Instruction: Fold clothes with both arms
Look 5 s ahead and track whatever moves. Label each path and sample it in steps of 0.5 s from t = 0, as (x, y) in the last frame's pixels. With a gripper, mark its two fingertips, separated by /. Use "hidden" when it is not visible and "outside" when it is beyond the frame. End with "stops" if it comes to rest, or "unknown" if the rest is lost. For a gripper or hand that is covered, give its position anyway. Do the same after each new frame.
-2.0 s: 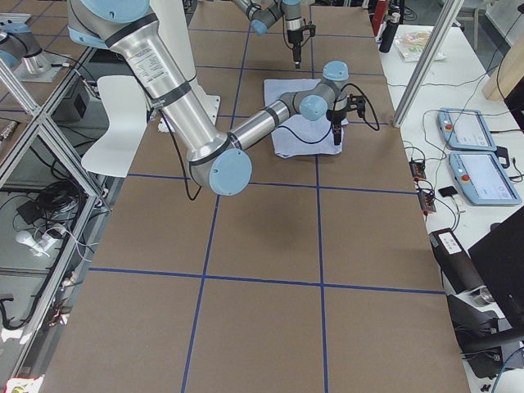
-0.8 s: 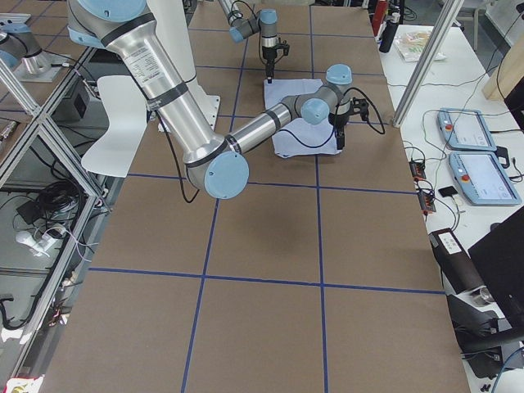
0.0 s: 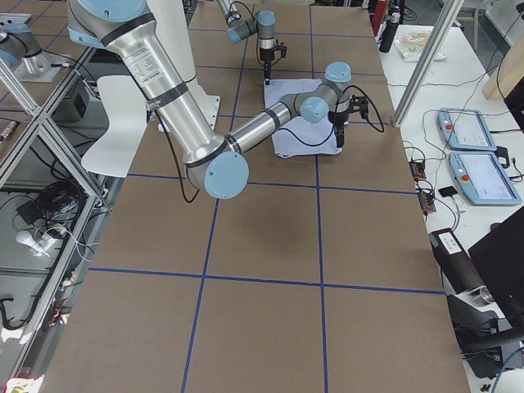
light blue shirt: (304, 117) (303, 115) (301, 114) (301, 109) (308, 108) (317, 107) (326, 106) stops
robot's left gripper: (268, 83)/(268, 85) (267, 82)/(267, 84) (266, 76)/(266, 76) (289, 69)/(289, 69) (327, 69)/(327, 69) (350, 72)/(350, 72) (354, 61)/(354, 65) (343, 52)/(343, 60) stops
robot's right gripper: (337, 130)/(339, 147) (337, 130)/(339, 147) (337, 130)/(339, 146) (336, 130)/(339, 146) (336, 130)/(338, 146) (335, 128)/(337, 145) (328, 119)/(328, 135) (311, 116)/(305, 131) (299, 121)/(292, 133) (294, 125)/(288, 135) (292, 127)/(287, 136)

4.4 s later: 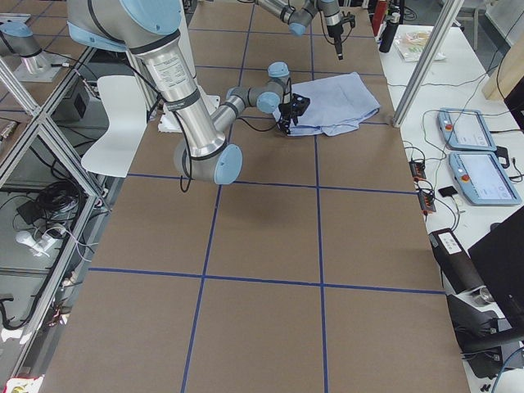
light blue shirt: (327, 106) (327, 106) (327, 106) (327, 106) (318, 110) (307, 113) (306, 114) (306, 114) (306, 114) (306, 114) (293, 116)
robot's left gripper: (340, 53)/(341, 60) (340, 53)/(340, 61) (340, 53)/(340, 61) (334, 53)/(335, 60) (305, 66)/(305, 69) (264, 79)/(264, 82) (244, 87)/(244, 91) (241, 92)/(242, 94) (242, 95)/(242, 98) (243, 96)/(243, 97) (241, 91)/(241, 91)
robot's right gripper: (295, 124)/(288, 134) (292, 127)/(287, 136) (290, 132)/(289, 133) (287, 126)/(287, 126) (268, 118)/(268, 118) (257, 117)/(256, 118) (256, 118)/(256, 118) (256, 118)/(256, 118) (256, 118)/(256, 118) (256, 117)/(256, 118) (252, 119)/(252, 119)

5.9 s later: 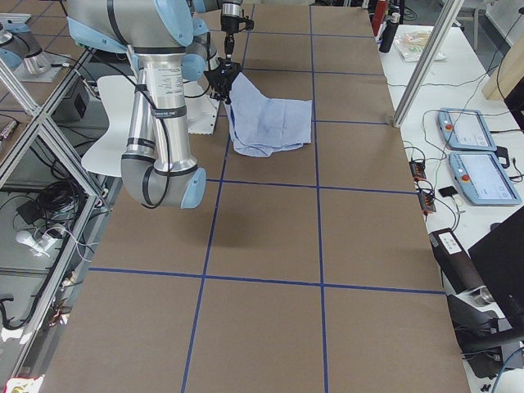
light blue shirt: (266, 120) (272, 122) (278, 124) (283, 124) (287, 124) (289, 124) (290, 124) (291, 123) (291, 123) (297, 123) (300, 124)
robot's left gripper: (228, 65)/(228, 65) (258, 77)/(258, 77) (284, 82)/(284, 82) (302, 91)/(302, 91) (311, 98)/(311, 98) (314, 101)/(314, 102) (317, 99)/(317, 100) (320, 74)/(318, 80) (321, 63)/(318, 69) stops
robot's right gripper: (229, 103)/(228, 104) (256, 109)/(256, 110) (278, 119)/(277, 119) (292, 129)/(292, 129) (298, 135)/(298, 136) (302, 138)/(302, 138) (308, 137)/(307, 139) (309, 116)/(306, 129) (290, 111)/(287, 123) (298, 123)/(298, 135) (322, 122)/(322, 134)

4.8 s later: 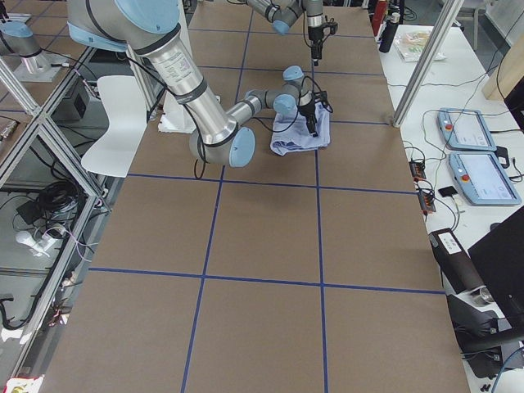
robot's left gripper: (320, 61)/(316, 67) (320, 61)/(316, 67) (320, 48)/(316, 55) (320, 15)/(313, 23) outside/(303, 4) outside outside outside outside stops
robot's right gripper: (313, 125)/(313, 137) (331, 119)/(332, 132) (335, 122)/(337, 135) (321, 149)/(328, 164) (295, 202)/(303, 224) (264, 240)/(268, 267) (256, 250)/(258, 278) stops

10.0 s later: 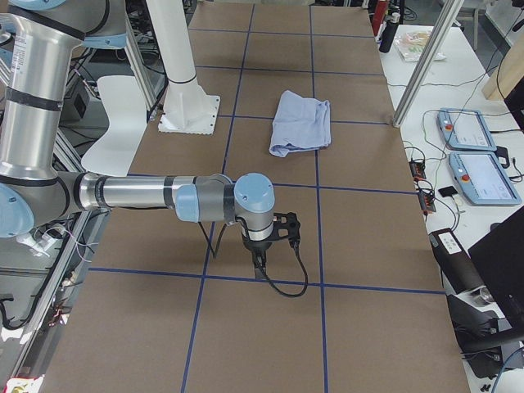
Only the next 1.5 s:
reacher tool with green handle: hidden hidden (450, 145) (409, 146)

